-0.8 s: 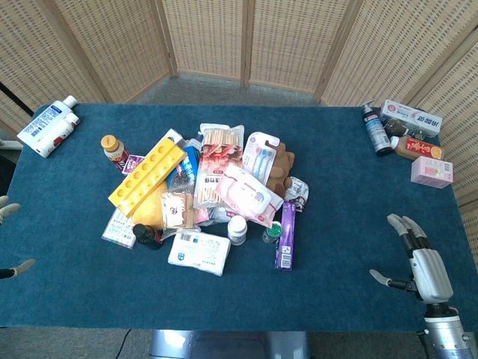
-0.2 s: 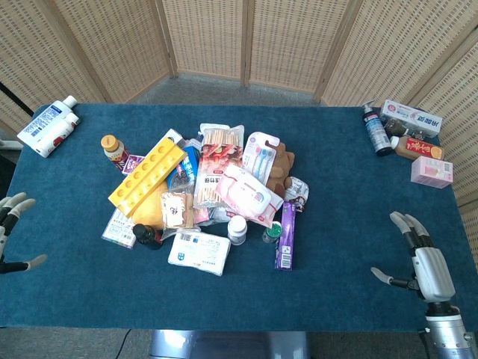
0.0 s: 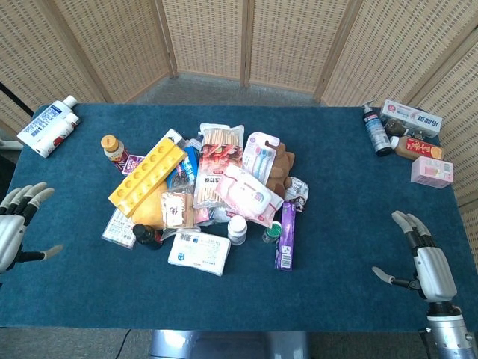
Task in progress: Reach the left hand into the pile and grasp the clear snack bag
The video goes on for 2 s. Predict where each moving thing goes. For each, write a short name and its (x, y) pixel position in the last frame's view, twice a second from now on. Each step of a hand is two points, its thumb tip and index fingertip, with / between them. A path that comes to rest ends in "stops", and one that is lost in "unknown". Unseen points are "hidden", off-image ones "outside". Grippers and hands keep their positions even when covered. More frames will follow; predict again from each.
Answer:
left hand: (63, 247)/(55, 190) (109, 236)/(111, 175) (161, 241)/(178, 188) (180, 236)/(194, 192) (179, 227)/(191, 196)
right hand: (373, 268)/(392, 214) (371, 268)/(391, 213) (377, 264)/(401, 209) (381, 261)/(408, 206) (382, 260)/(410, 205)

